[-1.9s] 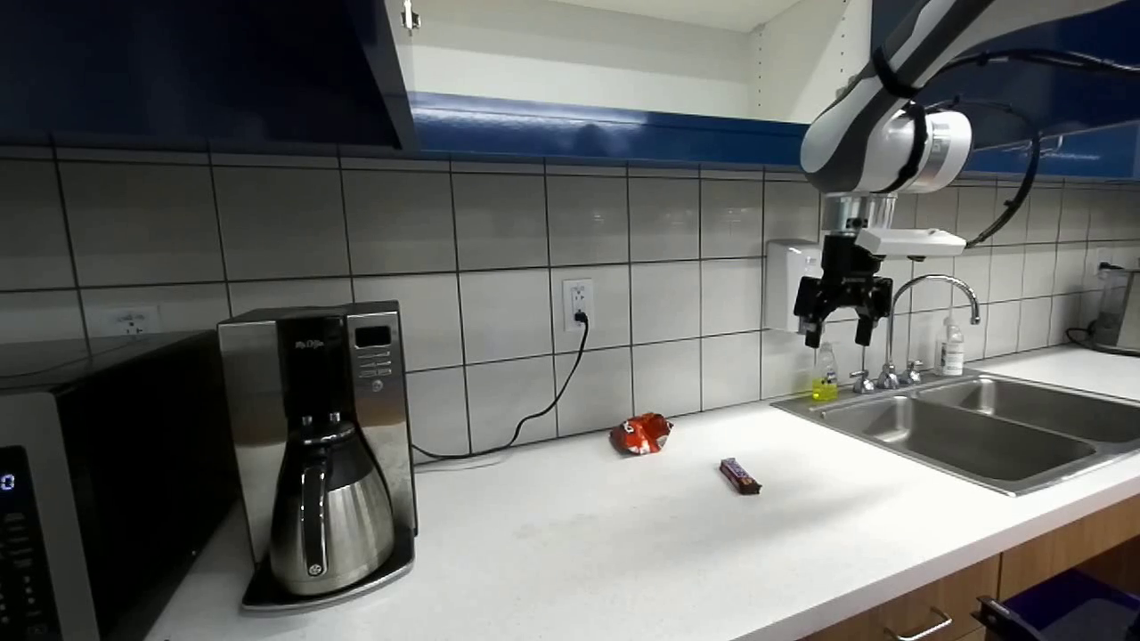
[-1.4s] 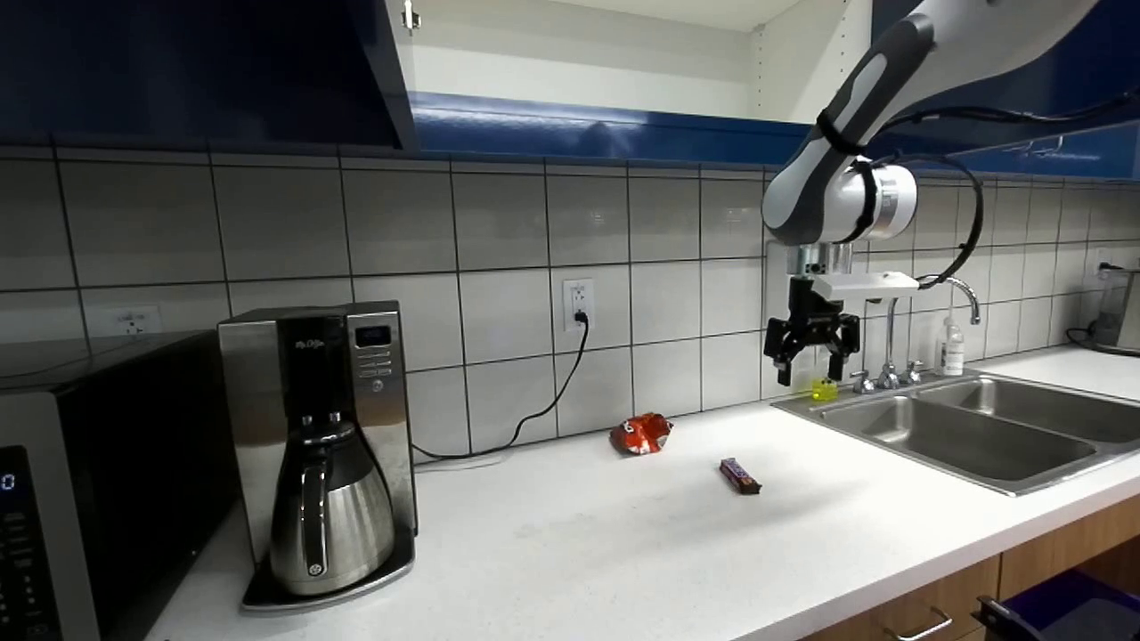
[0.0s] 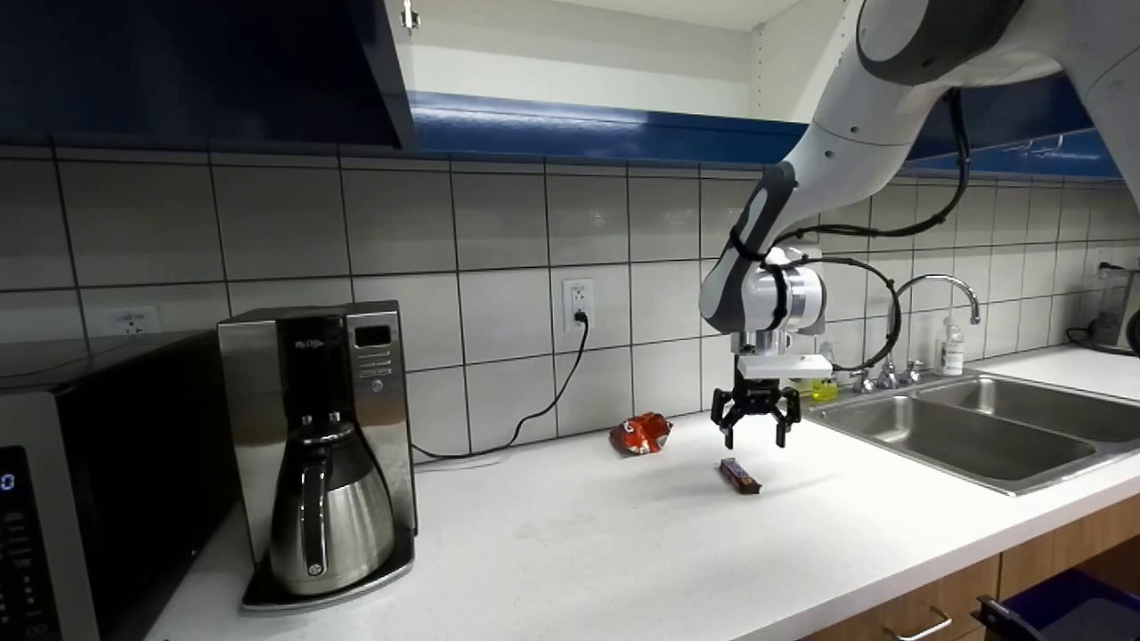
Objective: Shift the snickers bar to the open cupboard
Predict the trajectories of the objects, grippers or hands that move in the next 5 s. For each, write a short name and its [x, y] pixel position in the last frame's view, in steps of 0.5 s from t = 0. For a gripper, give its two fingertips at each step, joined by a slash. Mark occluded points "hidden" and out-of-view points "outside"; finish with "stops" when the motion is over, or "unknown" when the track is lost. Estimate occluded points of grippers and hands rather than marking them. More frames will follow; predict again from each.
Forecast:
brown Snickers bar: [739, 475] [739, 475] [739, 475] [739, 475] [737, 475] [731, 474] [729, 459] [738, 438] [762, 442] [789, 433] [811, 387]
gripper: [779, 447]/[733, 450] [763, 455]/[718, 457] [757, 468]/[712, 471] [754, 472]/[710, 476] [747, 478]/[713, 480] [732, 477]/[717, 479] [732, 461]/[718, 463] [742, 435]/[728, 437] [762, 439]/[748, 442] [794, 450]/[780, 454] [814, 419]/[800, 424]

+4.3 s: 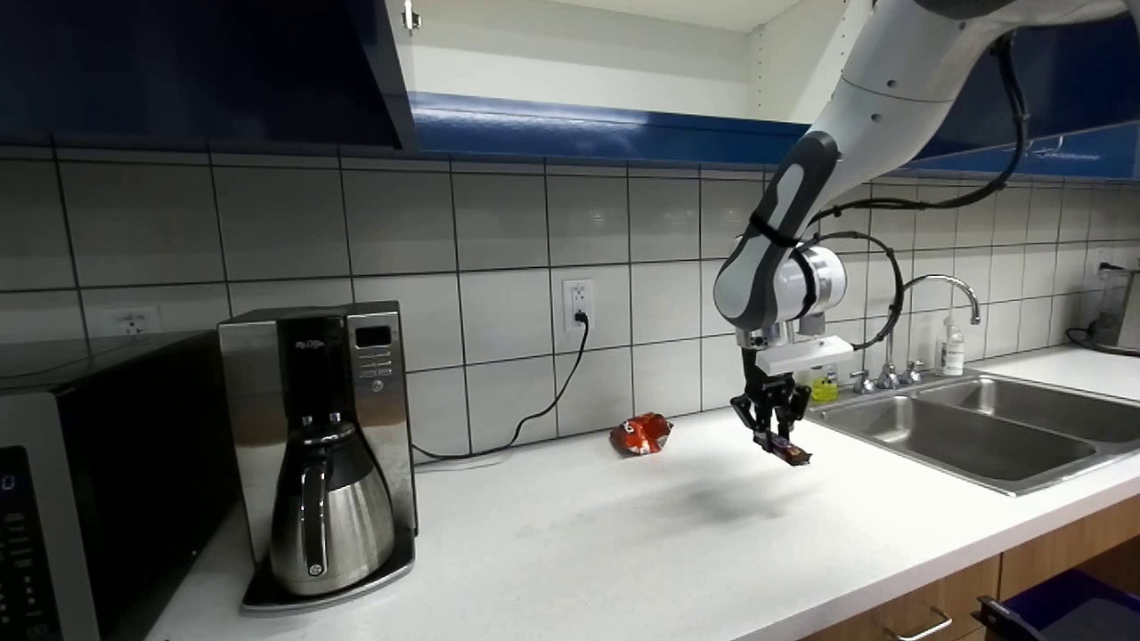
brown Snickers bar: [782, 449] [804, 402] [826, 356] [842, 287] [838, 198] [810, 131] [789, 91] [768, 72] [737, 69] [708, 73] [689, 82]
gripper: [783, 447]/[769, 451] [809, 435]/[794, 440] [827, 379]/[813, 383] [841, 283]/[826, 287] [840, 193]/[825, 197] [810, 128]/[796, 131] [786, 91]/[771, 92] [770, 70]/[756, 70] [738, 70]/[723, 71] [709, 75]/[694, 76] [693, 81]/[678, 81]

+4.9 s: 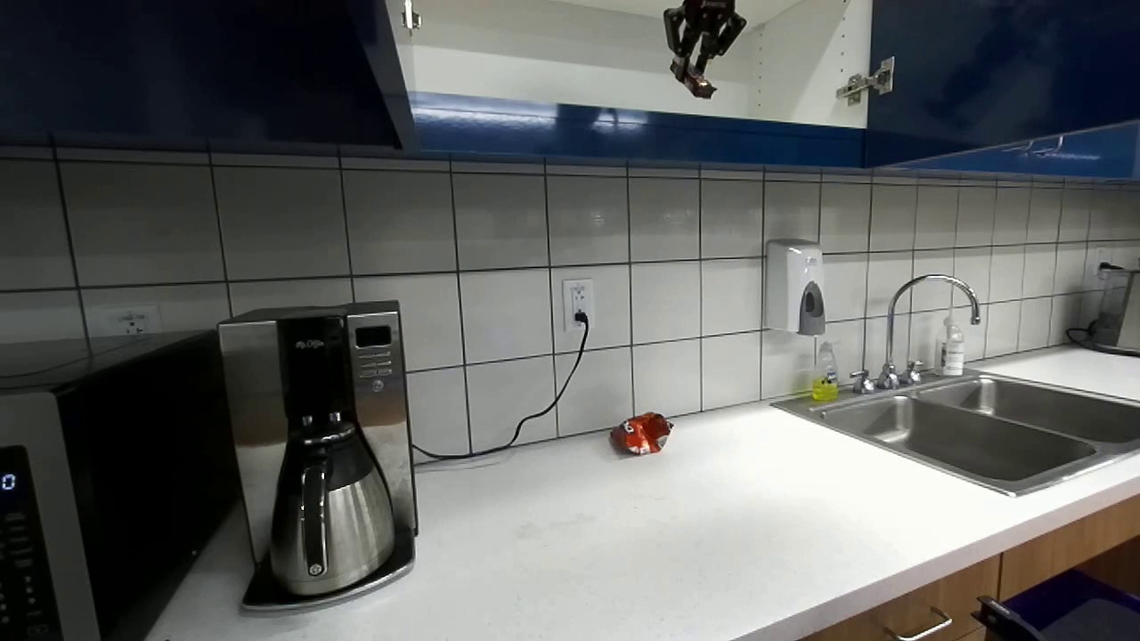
brown Snickers bar: [691, 78] [682, 93] [679, 104] stops
gripper: [696, 80]/[682, 80] [685, 95]/[671, 96] [678, 108]/[663, 109] [688, 110]/[650, 112] [697, 108]/[655, 111] [712, 96]/[668, 99] [725, 91]/[680, 93] [749, 84]/[705, 84] [788, 110]/[741, 109] [816, 161]/[770, 162] [826, 241]/[781, 246]

